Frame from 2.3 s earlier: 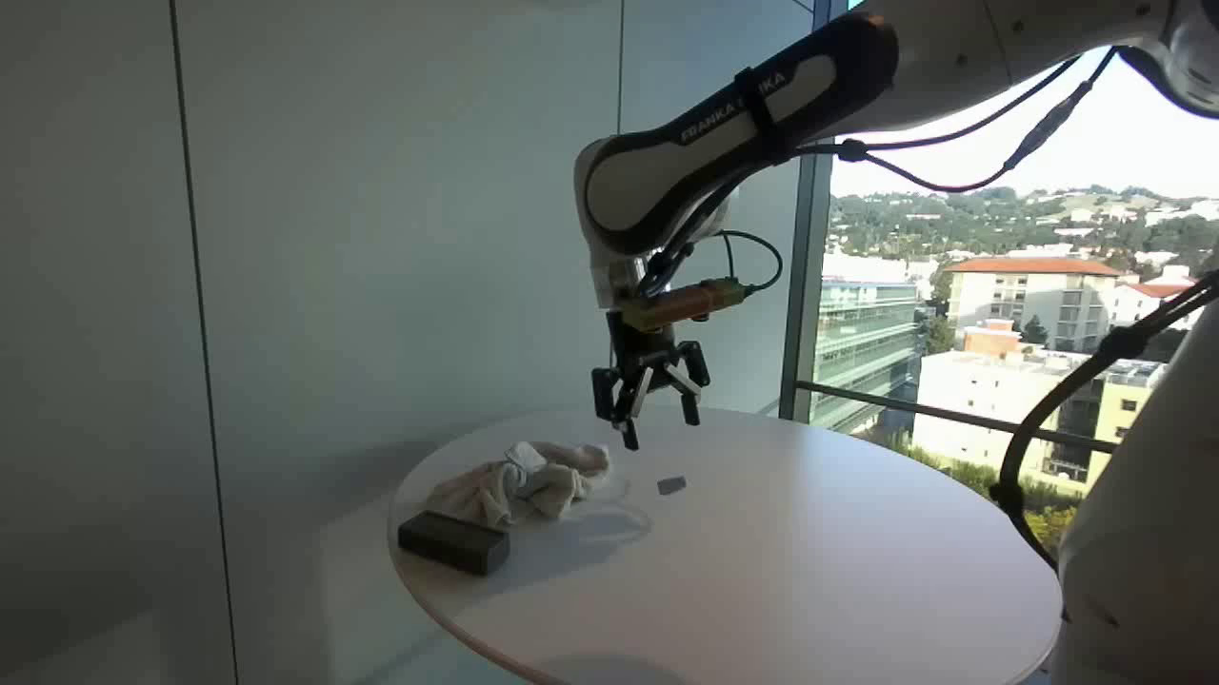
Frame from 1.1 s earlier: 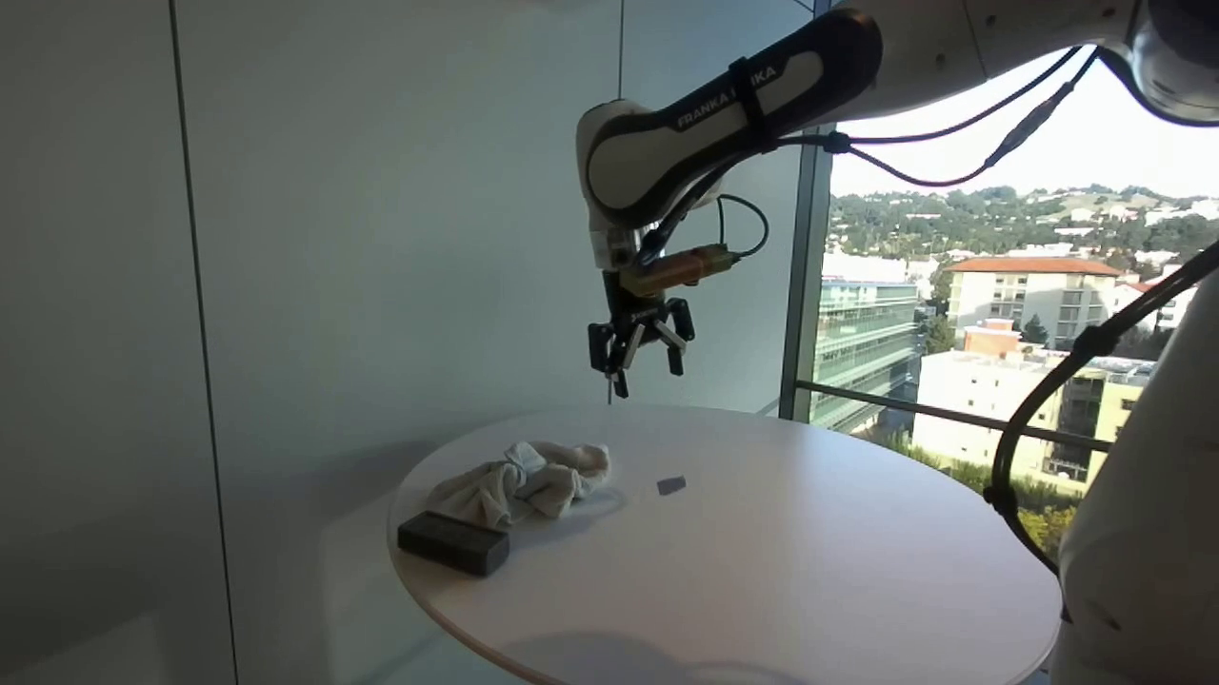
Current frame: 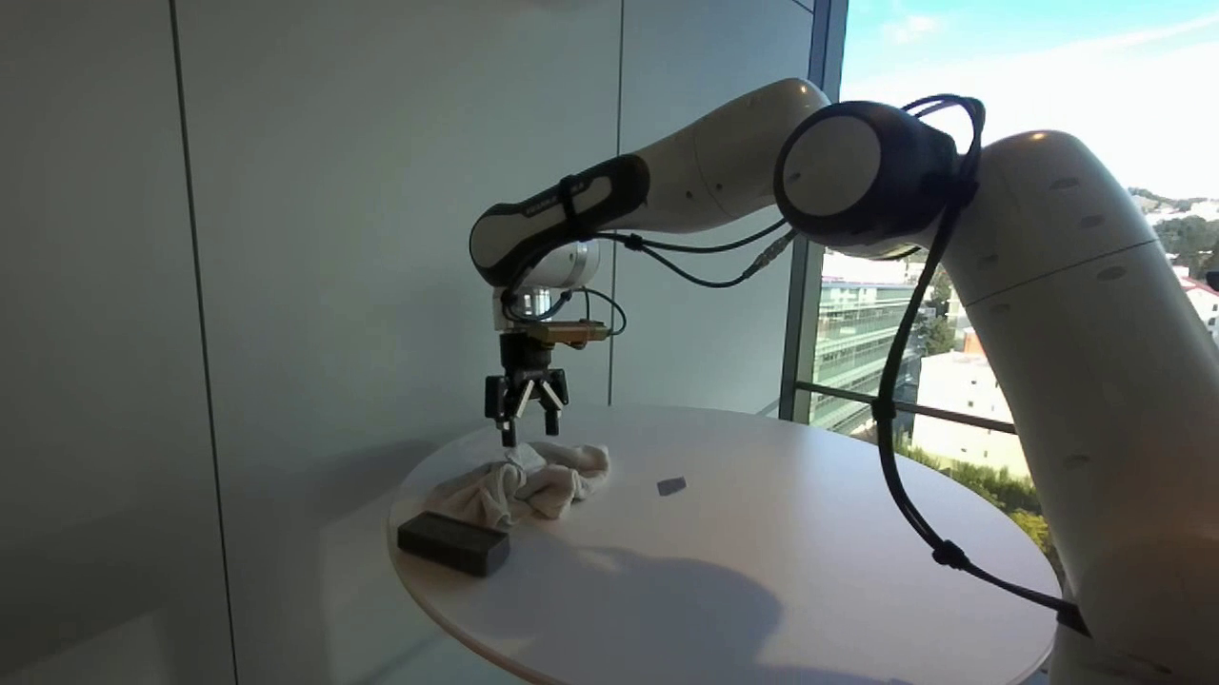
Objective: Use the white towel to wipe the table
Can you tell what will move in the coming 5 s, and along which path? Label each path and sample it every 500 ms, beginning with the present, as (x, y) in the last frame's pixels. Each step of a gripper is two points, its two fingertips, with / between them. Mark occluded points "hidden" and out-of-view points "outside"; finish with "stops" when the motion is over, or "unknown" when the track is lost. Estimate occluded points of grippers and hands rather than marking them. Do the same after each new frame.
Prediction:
white towel: (522, 483) (523, 483) (536, 483) (570, 485) (603, 491) (617, 485) (649, 483) (694, 490) (720, 491) (658, 464) (611, 460)
gripper: (552, 433)/(512, 444) (554, 471)/(515, 484) (547, 472)/(530, 477) (586, 480)/(575, 482) (614, 494)/(601, 495) (626, 476)/(613, 478) (660, 480)/(648, 484) (693, 482)/(681, 485) (714, 486)/(702, 489) (659, 433)/(649, 435) (608, 460)/(597, 461)

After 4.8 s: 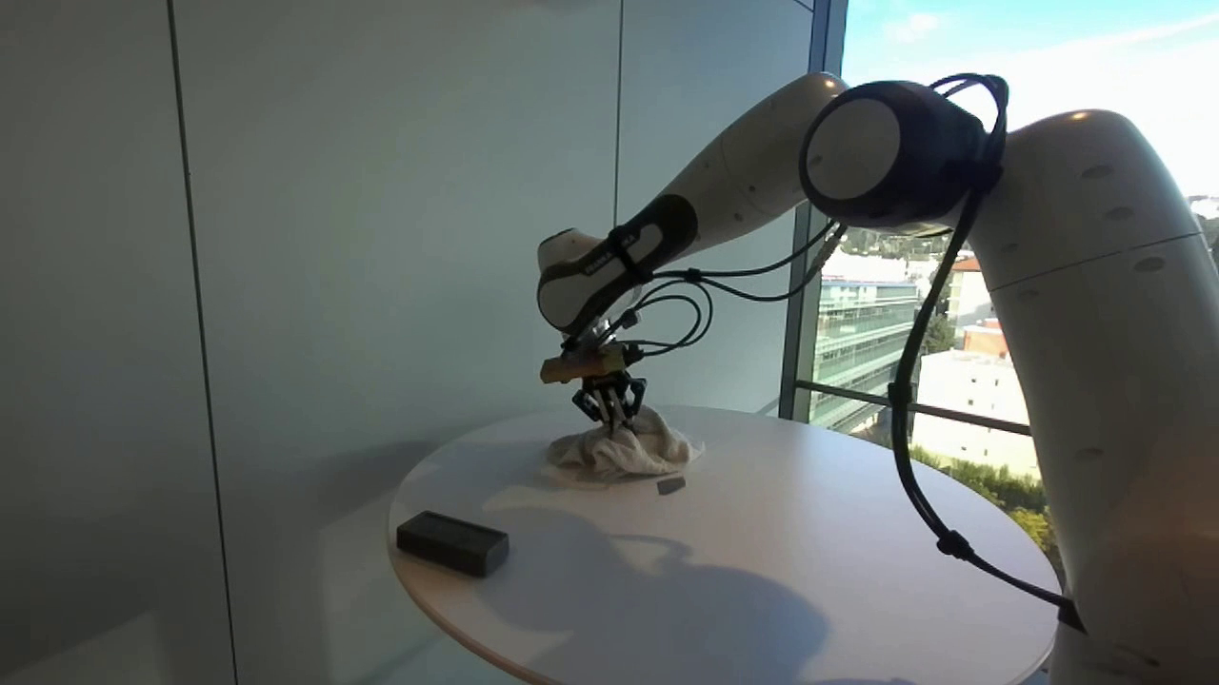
white towel: (621, 447) (600, 479) (634, 497) (746, 504) (857, 512) (757, 446) (642, 453) (645, 464) (634, 487) (674, 492) (700, 470)
gripper: (631, 434)/(620, 435) (599, 479)/(587, 479) (643, 497)/(631, 497) (707, 511)/(696, 510) (839, 500)/(827, 498) (758, 421)/(746, 420) (646, 429)/(634, 429) (649, 462)/(638, 464) (643, 485)/(631, 488) (672, 501)/(660, 506) (720, 459)/(711, 464)

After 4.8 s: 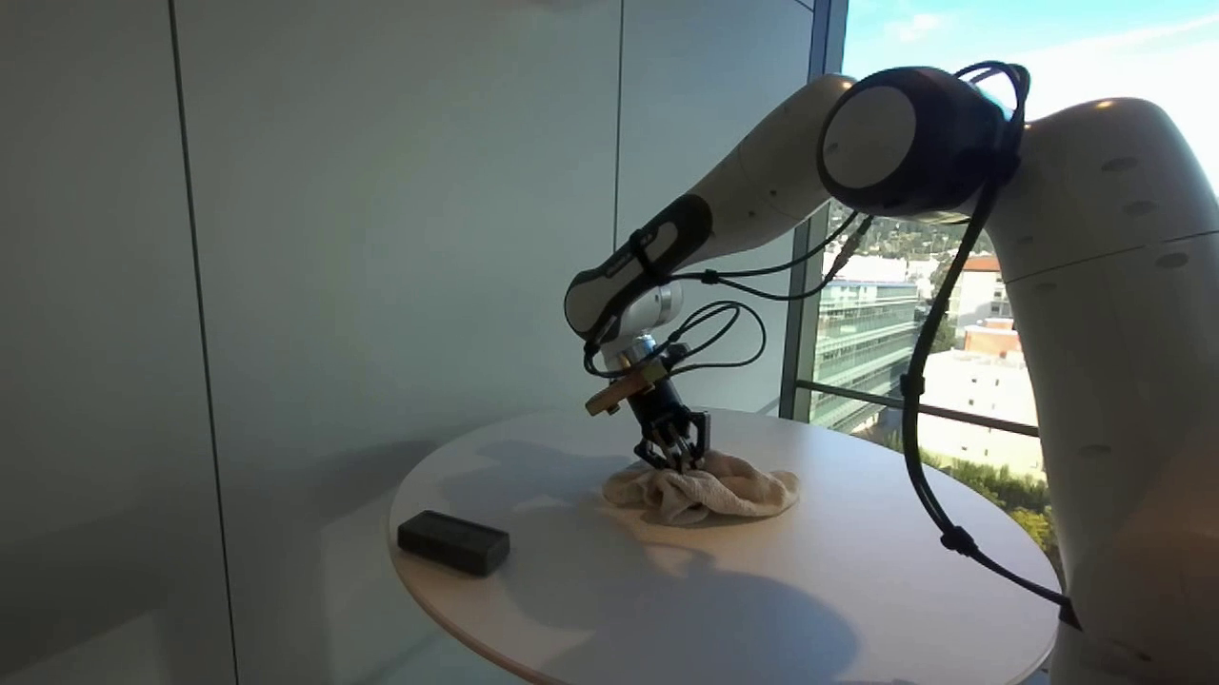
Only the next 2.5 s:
white towel: (701, 489) (679, 450) (582, 446) (521, 458) (512, 472) (512, 472)
gripper: (705, 485)/(695, 490) (681, 419)/(672, 422) (578, 404)/(568, 405) (533, 433)/(505, 433) (567, 427)/(510, 428) (576, 424)/(517, 425)

